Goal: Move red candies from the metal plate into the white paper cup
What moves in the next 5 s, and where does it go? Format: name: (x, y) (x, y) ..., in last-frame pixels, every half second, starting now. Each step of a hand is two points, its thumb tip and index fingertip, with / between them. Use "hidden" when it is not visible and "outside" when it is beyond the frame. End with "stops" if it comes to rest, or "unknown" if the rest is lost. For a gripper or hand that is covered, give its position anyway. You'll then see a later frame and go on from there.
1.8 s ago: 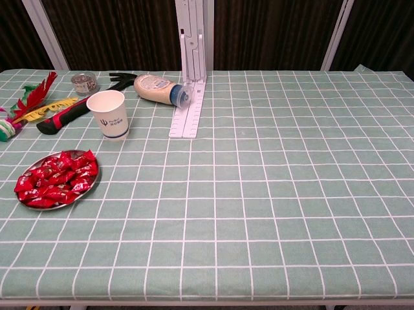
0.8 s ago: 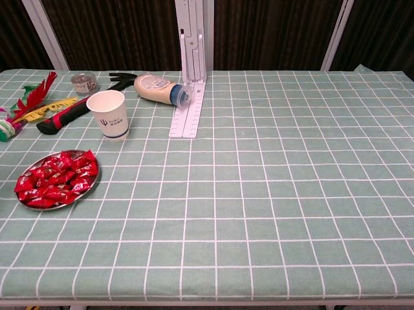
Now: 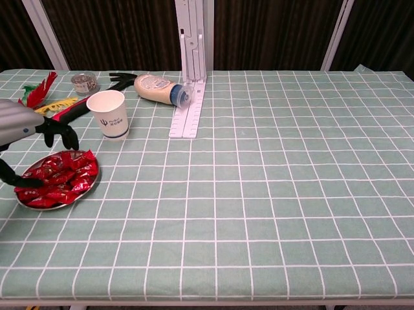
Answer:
red wrapped candy: (54, 165) (54, 165) (53, 165) (48, 170) (51, 169) (61, 130) (91, 92) hidden hidden hidden hidden
five-fingered robot hand: (43, 184)/(77, 149) (46, 191)/(78, 157) (40, 191)/(69, 160) (36, 186)/(56, 164) (44, 176)/(56, 163) (56, 139)/(61, 123) (86, 98)/(90, 86) (94, 102)/(110, 84) (52, 136)/(75, 110) (7, 172)/(36, 142) (9, 182)/(38, 160)

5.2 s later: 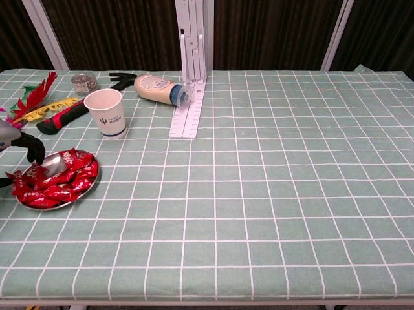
red wrapped candy: (18, 183) (27, 181) (28, 181) (30, 179) (31, 176) (28, 155) (53, 81) (88, 87) (98, 101) (100, 110) (100, 110)
red wrapped candy: (35, 174) (41, 172) (42, 171) (37, 173) (35, 174) (36, 165) (47, 174) stops
five-fingered robot hand: (13, 181)/(40, 164) (23, 185)/(49, 167) (25, 186)/(50, 166) (30, 188)/(48, 170) (34, 187)/(43, 173) (36, 167)/(34, 159) (62, 94)/(59, 85) (96, 98)/(95, 90) (99, 100)/(108, 92) (87, 91)/(103, 74) (67, 115)/(85, 85)

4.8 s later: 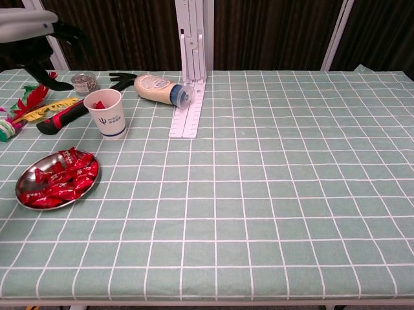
red wrapped candy: (66, 193) (66, 193) (66, 193) (65, 192) (57, 190) (53, 182) (53, 160) (75, 88) (99, 91) (110, 102) (110, 103)
red wrapped candy: (47, 174) (47, 174) (47, 174) (44, 174) (40, 173) (38, 171) stops
five-fingered robot hand: (73, 87)/(90, 55) (58, 157)/(79, 130) (63, 195)/(83, 170) (65, 199)/(81, 176) (60, 198)/(70, 181) (61, 190)/(67, 178) (66, 165)/(68, 159) (88, 93)/(87, 87) (103, 92)/(109, 85) (95, 93)/(107, 77) (48, 112)/(58, 90)

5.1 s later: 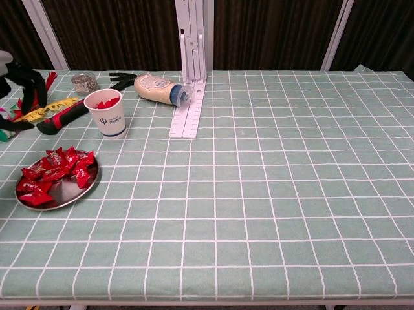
red wrapped candy: (56, 174) (56, 174) (56, 174) (50, 175) (51, 147) (77, 84) (98, 90) (100, 103) stops
five-fingered robot hand: (34, 126)/(43, 107) (36, 182)/(46, 161) (50, 183)/(58, 164) (53, 184)/(58, 170) (56, 154)/(60, 144) (84, 90)/(86, 81) (103, 97)/(107, 88) (91, 92)/(107, 70) (34, 135)/(40, 120) (22, 172)/(34, 158) (31, 178)/(45, 165)

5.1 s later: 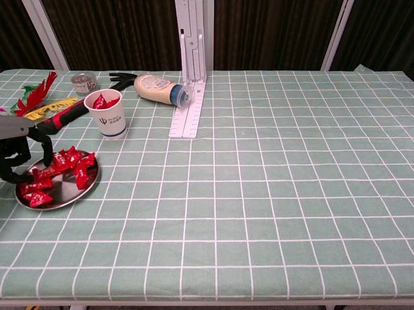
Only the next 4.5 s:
red wrapped candy: (46, 172) (48, 172) (43, 173) (39, 174) (35, 174) (35, 166) (59, 129) (97, 80) (103, 92) (107, 98)
five-fingered robot hand: (34, 179)/(47, 166) (45, 177)/(57, 161) (43, 180)/(54, 166) (40, 181)/(49, 165) (36, 181)/(43, 167) (37, 173)/(42, 161) (61, 135)/(65, 124) (100, 86)/(104, 75) (102, 97)/(112, 86) (100, 98)/(118, 83)

